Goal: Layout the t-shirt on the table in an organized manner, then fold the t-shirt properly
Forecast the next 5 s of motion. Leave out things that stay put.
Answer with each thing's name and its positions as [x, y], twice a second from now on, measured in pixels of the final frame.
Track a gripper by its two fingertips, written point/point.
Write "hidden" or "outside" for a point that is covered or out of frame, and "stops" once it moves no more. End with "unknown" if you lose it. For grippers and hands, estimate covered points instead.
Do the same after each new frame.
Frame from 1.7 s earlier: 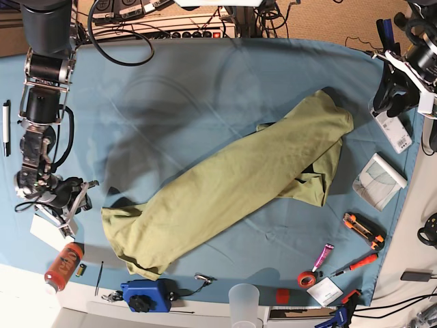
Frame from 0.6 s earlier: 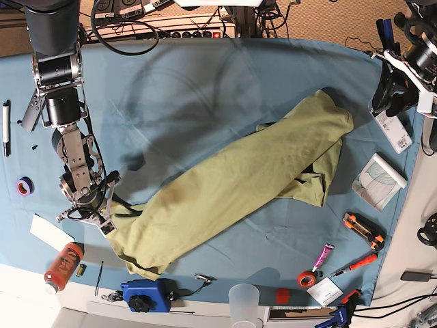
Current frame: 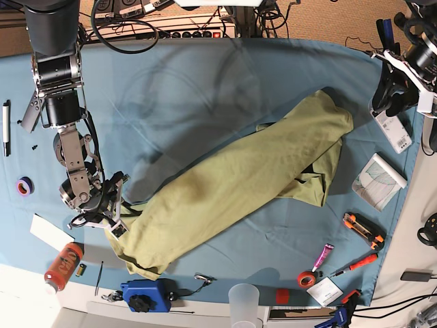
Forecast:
olive green t-shirt: [231, 183] [231, 183] [231, 183] [230, 183] [226, 183] [222, 184] stops
robot's left gripper: [389, 116]/[377, 111] [389, 116]/[377, 111] [389, 116]/[378, 111] [389, 116]/[377, 111] [390, 118]/[378, 113] [390, 118]/[378, 113] [390, 118]/[378, 113] [389, 118]/[377, 113] [399, 130]/[382, 124] [345, 119]/[329, 120] [327, 103]/[315, 105]
robot's right gripper: [112, 202]/[104, 209] [112, 194]/[104, 201] [110, 195]/[103, 202] [96, 198]/[95, 198] [69, 226]/[69, 227] [40, 201]/[40, 201] [53, 182]/[40, 187] [80, 184]/[68, 184] [99, 192]/[87, 191] stops

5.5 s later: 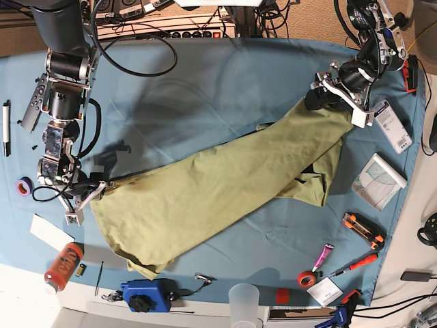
olive green t-shirt: [222, 184] [222, 182] [218, 182] [208, 158] [202, 137] [201, 164] [201, 227] [201, 288] [207, 290] [212, 247] [213, 216]
robot's left gripper: [324, 108]/[312, 110] [318, 108]/[317, 108] [318, 108]/[316, 108] [346, 104]/[344, 104] [341, 76]/[339, 76] [364, 158]/[362, 157] [340, 271]/[338, 270] outside [332, 307]/[330, 306] [340, 220]/[339, 220] [334, 154]/[332, 154]
robot's right gripper: [103, 189]/[91, 189] [96, 189]/[96, 188] [71, 207]/[70, 207] [29, 166]/[28, 166] [12, 131]/[11, 131] [60, 187]/[60, 187] [71, 293]/[70, 293] outside [58, 307]/[58, 307] [49, 246]/[49, 246] [58, 175]/[58, 175]

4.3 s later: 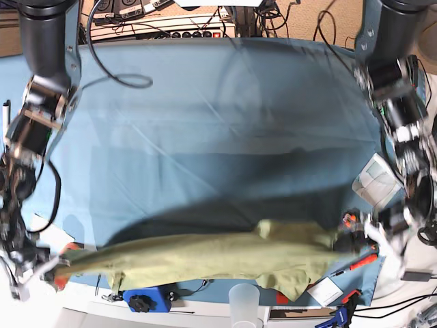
olive green t-shirt: [212, 259] [213, 228] [214, 197] [215, 178] [215, 175] [213, 174] stops
robot's left gripper: [341, 258]/[339, 258] [336, 179]/[334, 179] [340, 137]/[338, 136] [350, 131]/[348, 130] [349, 129]/[347, 129] [348, 131]/[346, 131] [336, 148]/[318, 146] [333, 128]/[314, 124] [314, 119]/[296, 117] [303, 137]/[288, 138] [293, 128]/[292, 128]
robot's right gripper: [55, 275]/[55, 274] [55, 199]/[54, 199] [45, 152]/[44, 152] [56, 121]/[55, 121] [62, 115]/[61, 115] [62, 113]/[62, 113] [66, 106]/[66, 106] [65, 112]/[65, 112] stops

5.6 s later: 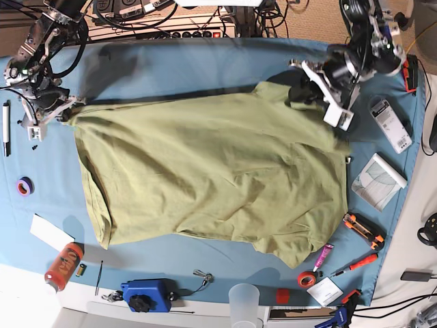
olive green t-shirt: [215, 167] [220, 156] [222, 145] [225, 148] [228, 166] [227, 172] stops
robot's left gripper: [294, 104]/[293, 104] [326, 73]/[325, 73] [319, 47]/[318, 47] [323, 70]/[322, 69] [341, 120]/[340, 120] [324, 148]/[323, 148] [315, 170]/[314, 170] [323, 173]/[308, 170] [359, 164]/[341, 163] [403, 126]/[388, 128] [403, 125]/[388, 127]
robot's right gripper: [70, 112]/[69, 112] [74, 91]/[74, 91] [72, 87]/[71, 87] [62, 108]/[61, 108] [82, 147]/[81, 147] [89, 161]/[88, 161] [88, 176]/[87, 176] [103, 175]/[95, 176] [82, 202]/[74, 203] [70, 134]/[58, 132] [89, 137]/[81, 133]

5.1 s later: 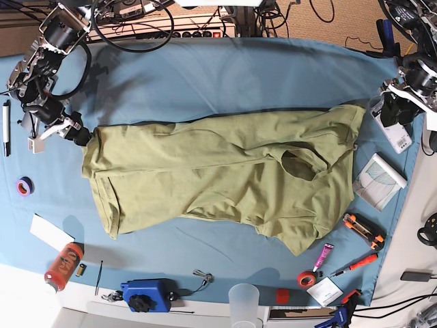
olive green t-shirt: [225, 172] [225, 172] [225, 172] [225, 172] [225, 172] [225, 172] [221, 168] [216, 141] [216, 137] stops
robot's left gripper: [403, 125]/[388, 127] [403, 125]/[388, 127] [403, 125]/[388, 127] [399, 128]/[384, 130] [360, 120]/[345, 121] [348, 124]/[346, 125] [341, 115]/[340, 115] [348, 91]/[347, 92] [350, 87]/[349, 87] [353, 87]/[342, 86] [364, 109]/[350, 106]
robot's right gripper: [92, 137]/[84, 134] [80, 140]/[72, 136] [93, 139]/[85, 136] [103, 140]/[93, 138] [101, 140]/[91, 138] [95, 140]/[94, 140] [77, 140]/[75, 140] [68, 101]/[67, 100] [70, 95]/[69, 95] [64, 97]/[56, 96] [34, 140]/[25, 138]

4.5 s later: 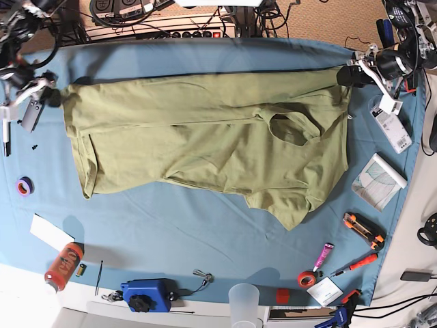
robot's left gripper: [353, 87]/[342, 86] [364, 109]/[350, 106] [374, 118]/[360, 116] [375, 124]/[361, 123] [331, 180]/[318, 176] [318, 225]/[305, 222] [302, 228]/[290, 224] [304, 222]/[292, 216] [297, 213]/[296, 212] [300, 221]/[299, 221] [298, 217]/[297, 216]
robot's right gripper: [64, 97]/[56, 96] [34, 140]/[25, 138] [78, 198]/[67, 197] [101, 179]/[91, 178] [100, 178]/[90, 177] [100, 176]/[90, 175] [100, 176]/[90, 174] [100, 174]/[90, 173] [96, 173]/[93, 173] [92, 178]/[91, 178] [86, 179]/[85, 179]

